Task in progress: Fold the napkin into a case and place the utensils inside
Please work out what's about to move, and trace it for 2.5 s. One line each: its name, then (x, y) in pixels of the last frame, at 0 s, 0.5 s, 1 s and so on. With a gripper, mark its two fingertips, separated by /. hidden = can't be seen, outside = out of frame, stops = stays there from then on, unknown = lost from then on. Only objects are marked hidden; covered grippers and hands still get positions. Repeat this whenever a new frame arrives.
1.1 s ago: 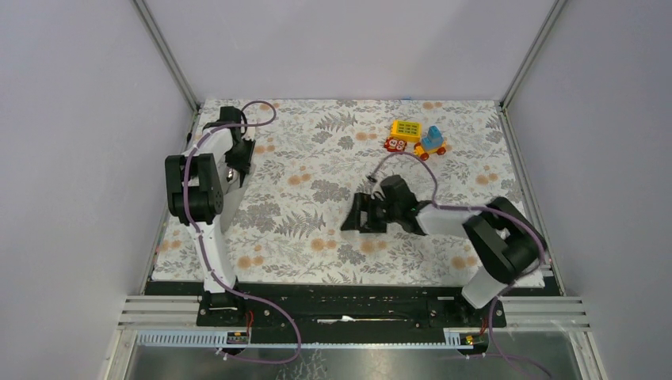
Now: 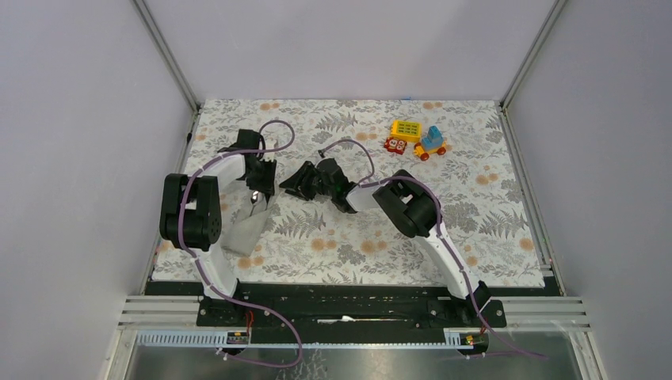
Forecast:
robot's left gripper: (269, 192)/(274, 193) (270, 193)/(276, 194) (269, 194)/(274, 195) (267, 201)/(272, 202) (261, 198)/(272, 200) (269, 169)/(280, 171)
robot's right gripper: (280, 186)/(286, 190) (280, 189)/(281, 189) (280, 188)/(280, 188) (280, 188)/(280, 188) (279, 187)/(281, 188) (298, 190)/(315, 195)

